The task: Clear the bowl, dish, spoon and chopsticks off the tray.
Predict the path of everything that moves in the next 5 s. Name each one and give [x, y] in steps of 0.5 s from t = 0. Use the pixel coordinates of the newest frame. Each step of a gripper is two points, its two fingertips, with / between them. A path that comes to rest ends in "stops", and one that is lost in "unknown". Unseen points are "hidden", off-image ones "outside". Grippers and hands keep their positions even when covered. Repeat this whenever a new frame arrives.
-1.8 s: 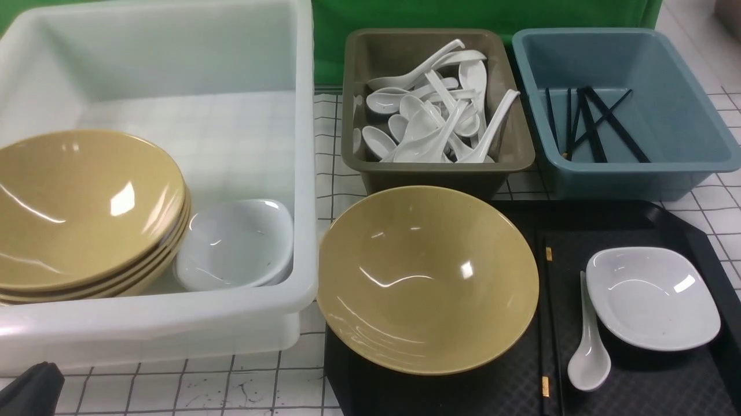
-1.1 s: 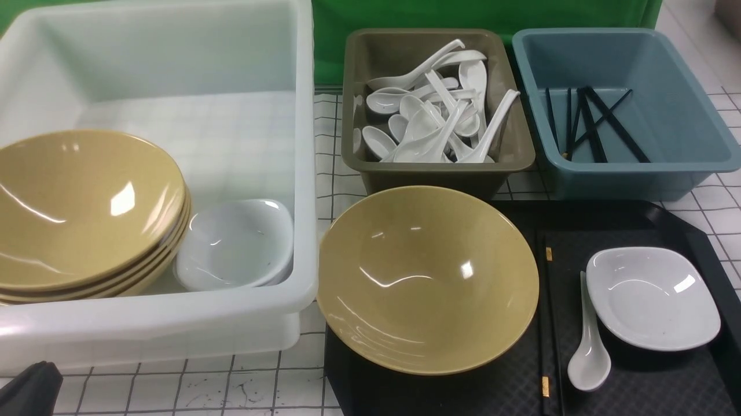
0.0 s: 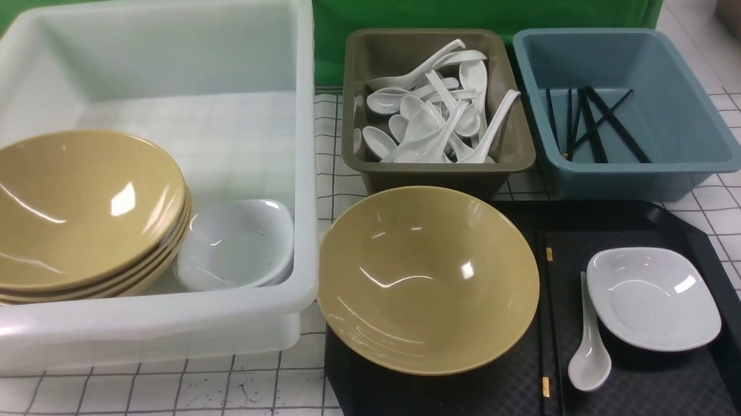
large tan bowl: [428, 280] [428, 280] [428, 280] [443, 290] [480, 304] [487, 306] [376, 254] [237, 188] [97, 123] [69, 156] [70, 192]
robot's left gripper: outside [140, 120]/[140, 120] [442, 225]/[442, 225] [490, 317]/[490, 317] [537, 281]/[541, 284] [400, 207]/[441, 243] [425, 244]/[435, 255] [458, 99]/[460, 100] [1, 55]/[3, 55] outside outside
robot's right gripper: outside outside [737, 364]/[740, 363] [738, 354]/outside [738, 352]/outside [738, 351]/outside [738, 350]/outside [738, 348]/outside [738, 343]/outside [738, 343]/outside [732, 354]/outside

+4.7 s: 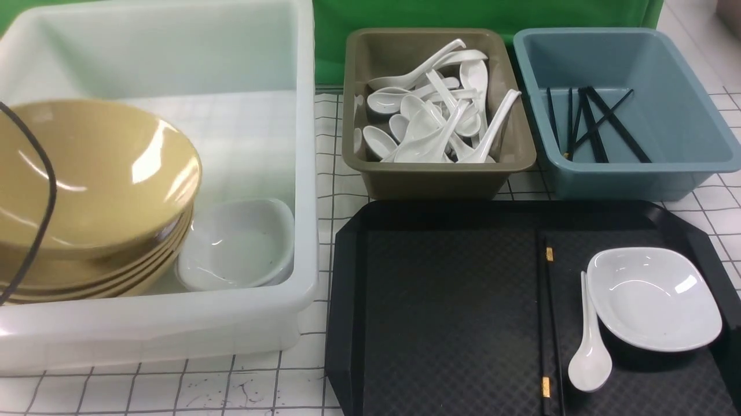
large tan bowl: [79, 179] [65, 200] [65, 199] [65, 194] [65, 191] [65, 191] [65, 191] [65, 200] stops
small white dish: [653, 298] [653, 298] [653, 298] [647, 300] [623, 308] [625, 305] [609, 307] [613, 244] [273, 148] [243, 206] [235, 236]
white soup spoon: [589, 341] [589, 341] [589, 341] [586, 341] [574, 343] [580, 341] [523, 344] [526, 344] stops
black chopstick with gold band: [555, 325] [555, 325] [555, 325] [552, 324] [544, 322] [544, 322] [484, 325] stops
black chopstick with gold band: [542, 324] [542, 324] [542, 324] [541, 323] [537, 322] [537, 322] [471, 324] [452, 324] stops
robot's left gripper: outside outside [106, 154]/[109, 154] [116, 274]/[116, 274] [118, 264]/[118, 264] [119, 260]/[119, 260] [118, 264]/[119, 264] [40, 234]/[40, 234] [53, 249]/[54, 249] [42, 248]/[42, 248] [47, 254]/[48, 254]
robot's right gripper: [738, 343]/outside [722, 369]/[732, 366] [677, 305]/[696, 301] [609, 312]/[612, 311] [632, 273]/[646, 270] [634, 313]/[671, 311] [645, 304]/[659, 304] [654, 232]/[660, 232] [322, 127]/[328, 127] [272, 167]/[279, 165] [231, 149]/[273, 132]

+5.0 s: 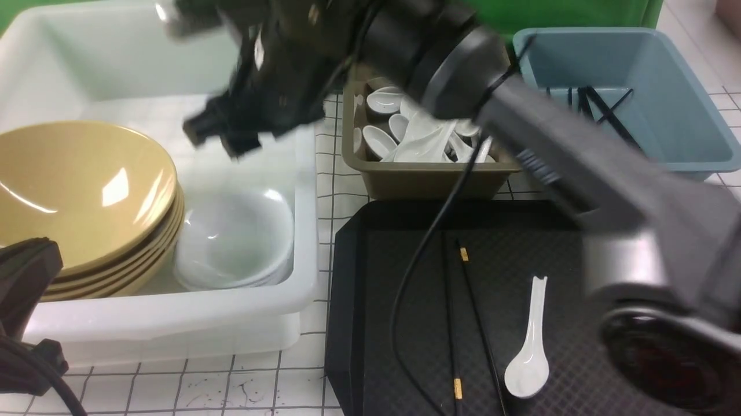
white soup spoon: [530, 344] [529, 344] [504, 291] [465, 202] [426, 113] [427, 125] stops
black chopstick with gold band: [480, 324] [480, 324] [480, 324] [480, 324] [480, 324] [480, 324] [487, 324] [520, 266] [559, 194] [597, 122] [613, 131]
black chopstick with gold band: [452, 324] [452, 324] [452, 324] [452, 324] [452, 324] [452, 324] [434, 324] stops
robot's left gripper: [47, 254]/[48, 254] [55, 262]/[56, 262] [57, 249]/[57, 249] [57, 245]/[57, 245] [57, 247]/[57, 247] [69, 257]/[69, 257] [81, 251]/[81, 251] [80, 251]/[81, 251] [80, 244]/[80, 244] [80, 253]/[81, 253] [80, 253]/[81, 253]
robot's right gripper: [231, 149]/[273, 132] [493, 198]/[530, 182] [510, 325]/[542, 318] [502, 258]/[510, 254] [422, 94]/[442, 84] [484, 247]/[511, 232] [477, 326]/[491, 318] [526, 296]/[530, 293] [625, 4]/[631, 2] [597, 114]/[621, 109] [423, 306]/[446, 289]

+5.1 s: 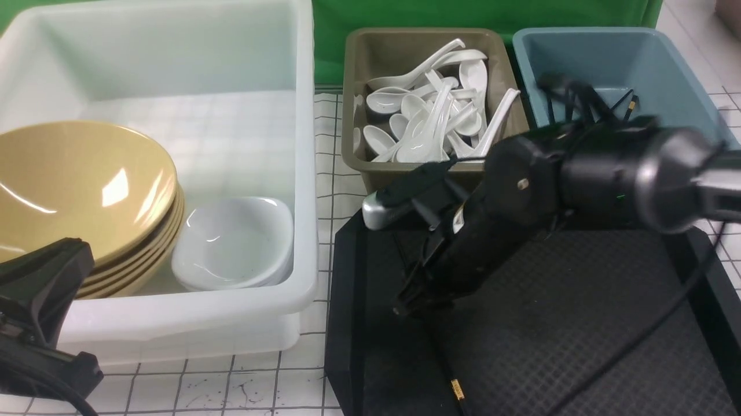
black chopstick with gold band: [430, 324] [454, 325] [567, 188] [603, 92] [609, 121] [619, 117] stops
robot's left gripper: [80, 253]/[81, 253] [80, 253]/[81, 253] [80, 253]/[81, 253] [80, 246]/[81, 246] [80, 246]/[81, 246] [80, 246]/[81, 246] [81, 252]/[82, 252] [81, 256]/[81, 256] [81, 256]/[81, 256] [71, 277]/[71, 277] [5, 327]/[6, 326]
robot's right gripper: [412, 310]/[436, 292] [436, 315]/[440, 311] [536, 159]/[541, 155] [606, 37]/[622, 35] [691, 60]/[695, 59] outside outside outside stops

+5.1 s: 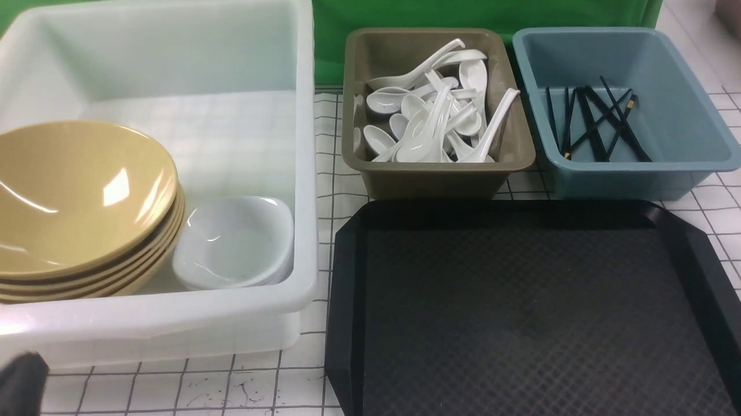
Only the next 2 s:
robot's left gripper: [27, 360]/[27, 360] [45, 376]/[45, 376] stops

